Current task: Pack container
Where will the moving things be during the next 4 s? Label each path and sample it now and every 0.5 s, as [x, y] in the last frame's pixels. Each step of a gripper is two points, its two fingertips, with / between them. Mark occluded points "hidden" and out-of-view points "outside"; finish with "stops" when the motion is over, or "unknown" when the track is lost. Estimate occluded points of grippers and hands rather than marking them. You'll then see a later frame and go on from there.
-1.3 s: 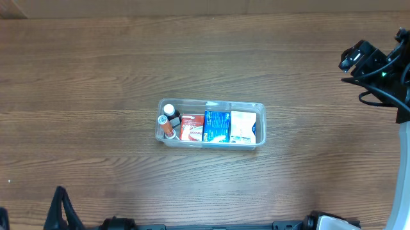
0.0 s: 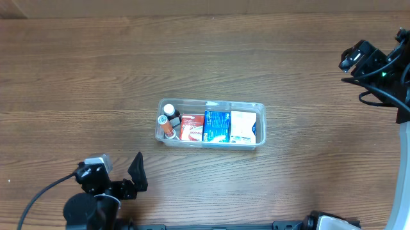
robot's left gripper: [104, 160]/[140, 155] [115, 158]/[147, 153] stops
robot's right gripper: [350, 51]/[383, 74] [350, 51]/[383, 74] [350, 51]/[383, 74] [351, 52]/[384, 75] [314, 106]/[351, 110] [287, 139]/[319, 135] [283, 142]/[314, 137] stops

